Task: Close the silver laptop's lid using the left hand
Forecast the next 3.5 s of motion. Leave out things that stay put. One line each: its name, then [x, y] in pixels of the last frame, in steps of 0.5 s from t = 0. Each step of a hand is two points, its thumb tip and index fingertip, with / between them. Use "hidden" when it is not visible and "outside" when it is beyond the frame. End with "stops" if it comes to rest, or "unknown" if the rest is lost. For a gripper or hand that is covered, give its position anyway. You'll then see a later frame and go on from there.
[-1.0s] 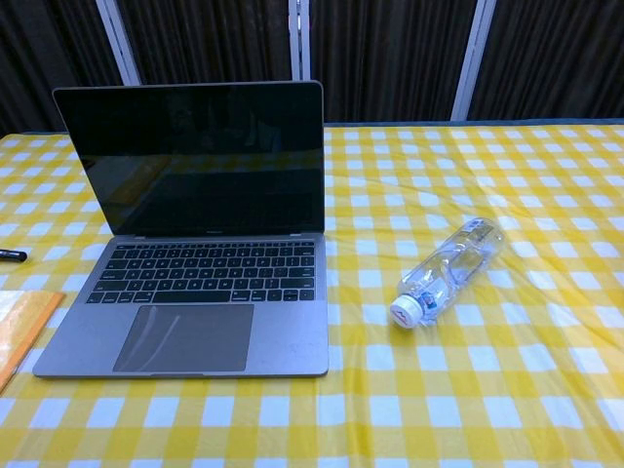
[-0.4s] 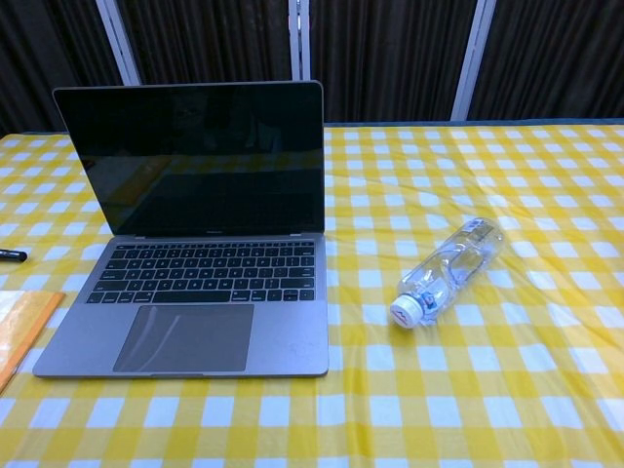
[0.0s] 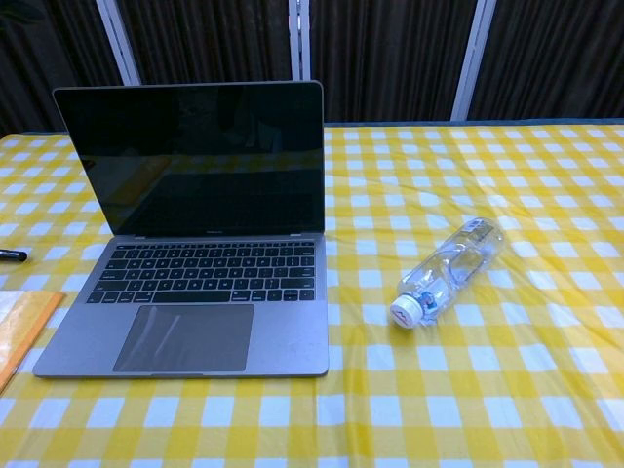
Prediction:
silver laptop: [195, 232] [195, 232] [194, 234] [190, 249] [186, 282] [184, 307] [187, 308] [189, 309]
left robot hand: [2, 28]/[45, 20] [108, 66]/[168, 87] [105, 71]/[160, 97] [76, 100]/[138, 126] [66, 167]/[136, 198] [84, 240]/[148, 267] [99, 265]/[158, 290] [99, 253]/[160, 278]

